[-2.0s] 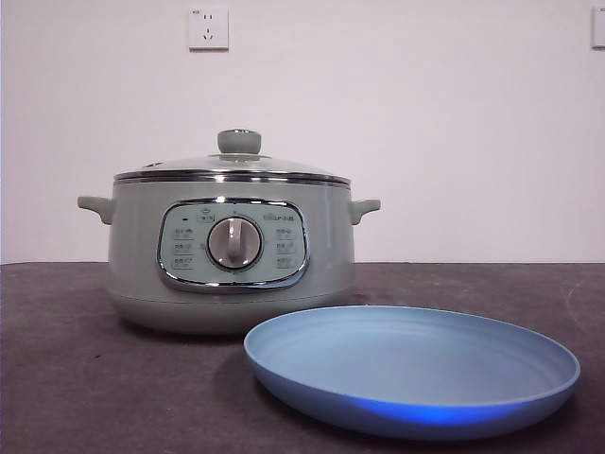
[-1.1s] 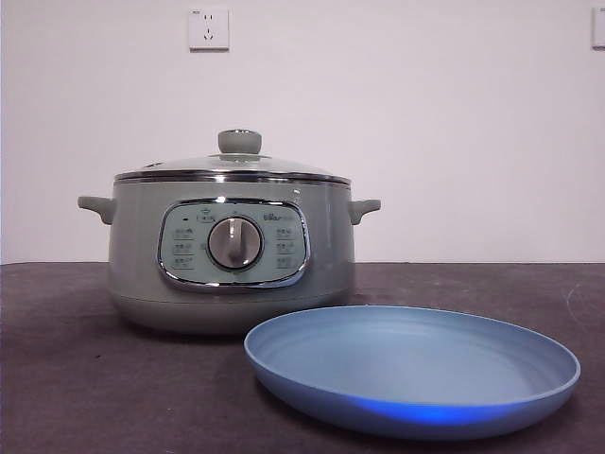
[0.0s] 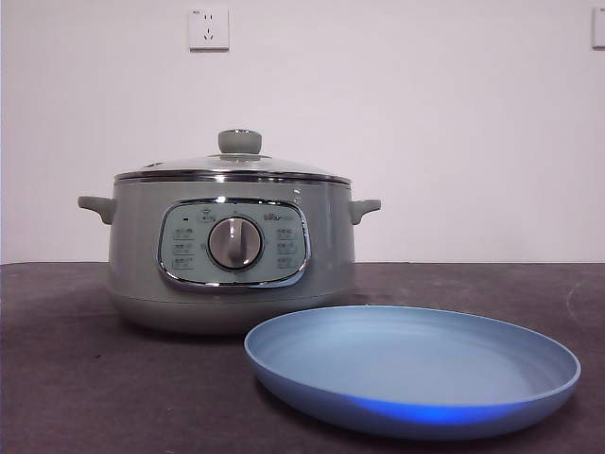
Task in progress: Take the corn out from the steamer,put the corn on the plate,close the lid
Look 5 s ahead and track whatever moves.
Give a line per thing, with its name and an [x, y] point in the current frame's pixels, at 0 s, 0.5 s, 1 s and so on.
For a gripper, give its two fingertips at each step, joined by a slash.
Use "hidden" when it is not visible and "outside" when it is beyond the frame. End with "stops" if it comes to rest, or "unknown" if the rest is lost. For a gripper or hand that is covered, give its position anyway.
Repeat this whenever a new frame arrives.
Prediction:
glass lid with knob: [233, 164] [233, 164] [233, 164] [233, 164] [233, 164] [233, 164] [233, 164] [223, 120] [208, 33] hidden hidden
left gripper: outside outside outside [181, 76]/[236, 46] [203, 118]/[259, 97] [222, 147]/[278, 133] [230, 152]/[272, 146] [219, 105]/[252, 103] [199, 8]/[232, 6] outside outside
right gripper: outside outside outside outside outside outside outside outside outside [492, 0]/[530, 4] [425, 0]/[473, 21]

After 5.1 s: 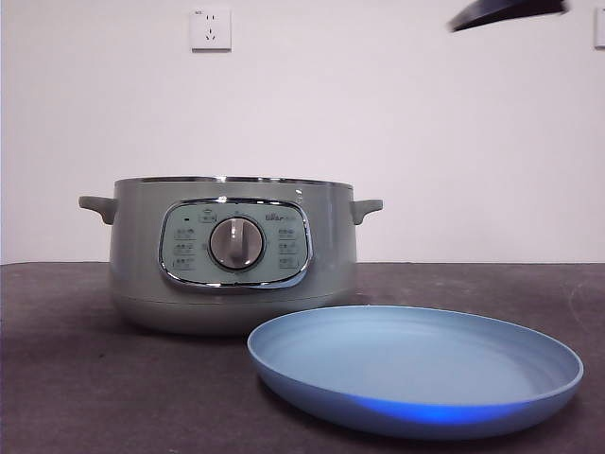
glass lid with knob: hidden hidden hidden hidden hidden hidden hidden hidden [108, 2] [115, 3] [164, 47]
yellow corn cob: hidden hidden hidden hidden hidden hidden [337, 22] [392, 72] [439, 304] [434, 352] [428, 352]
right gripper: [397, 0]/[450, 28] [255, 55]/[327, 112] [186, 116]/[263, 146] [196, 222]/[274, 229] [199, 260]/[266, 265] [222, 199]/[266, 207] [305, 35]/[342, 43] [369, 73]/[413, 71] [376, 311]/[426, 296] [351, 355]/[417, 330] [379, 161]/[468, 180]

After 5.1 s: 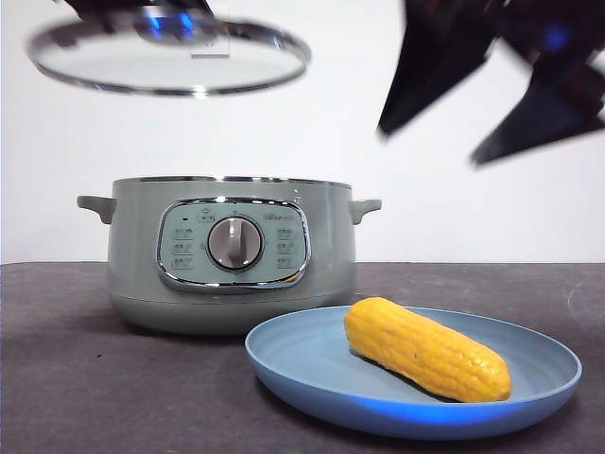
glass lid with knob: [170, 53] [220, 151] [230, 159] stops
left gripper: [175, 28]/[216, 26] [220, 135]/[254, 132] [229, 148]/[263, 145] [227, 152]/[261, 149] [183, 102]/[222, 82] [130, 41]/[175, 0] outside outside outside outside outside
right gripper: [383, 135]/[475, 161] outside outside outside outside [535, 4]/[603, 69] [551, 8]/[584, 59] [565, 32]/[574, 41] [567, 37]/[572, 39] stops

